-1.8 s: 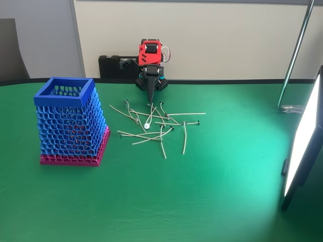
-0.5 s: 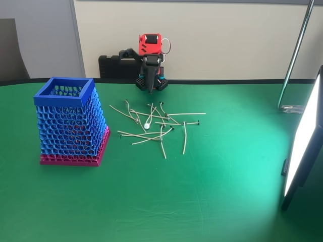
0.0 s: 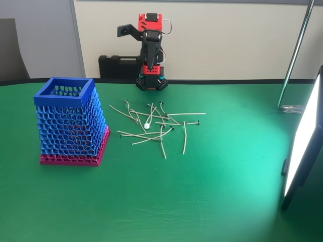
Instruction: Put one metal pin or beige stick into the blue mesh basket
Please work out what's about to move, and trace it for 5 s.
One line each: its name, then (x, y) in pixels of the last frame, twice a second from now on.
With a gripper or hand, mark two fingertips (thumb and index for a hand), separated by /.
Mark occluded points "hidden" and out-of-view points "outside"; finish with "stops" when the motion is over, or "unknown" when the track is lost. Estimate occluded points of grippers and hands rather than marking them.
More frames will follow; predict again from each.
gripper: (151, 74)/(151, 74) (145, 75)/(145, 75) (144, 88)/(144, 88) (143, 98)/(143, 98) (142, 104)/(142, 104) (142, 109)/(142, 109) (141, 115)/(141, 116) (144, 120)/(146, 121) (145, 122)/(148, 124) (145, 124)/(148, 126) (144, 125)/(146, 127)

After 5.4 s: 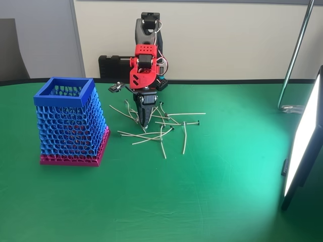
beige stick with shiny metal base: (149, 117) (148, 114) (147, 110) (143, 100) (136, 82) (119, 58) (98, 49) (87, 57) (83, 70) (81, 78) hidden
straight beige stick with metal base: (150, 115) (150, 113) (149, 110) (151, 108) (150, 116) (148, 123) stops
curved beige stick with metal base: (150, 116) (151, 112) (152, 108) (159, 114) (163, 117) stops
gripper: (142, 126)/(144, 128) (142, 125)/(142, 125) (140, 118)/(141, 118) (134, 101)/(134, 101) (124, 73)/(124, 72) (105, 32)/(105, 31) (79, 23)/(79, 22) (60, 36)/(60, 35) (52, 59)/(51, 58) (57, 60)/(57, 60) (54, 63)/(50, 50)

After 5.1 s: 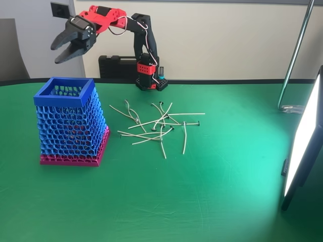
human hand with orange watch on the right: outside outside outside (275, 41)/(279, 48) (217, 50)/(223, 57) (166, 40)/(171, 45) (174, 36)/(178, 42) (196, 36)/(197, 43) (202, 33)/(205, 39) outside outside
gripper: (53, 61)/(49, 47) (61, 59)/(61, 58) (123, 64)/(123, 63) (149, 71)/(149, 71) (152, 90)/(152, 90) (151, 103)/(151, 103) stops

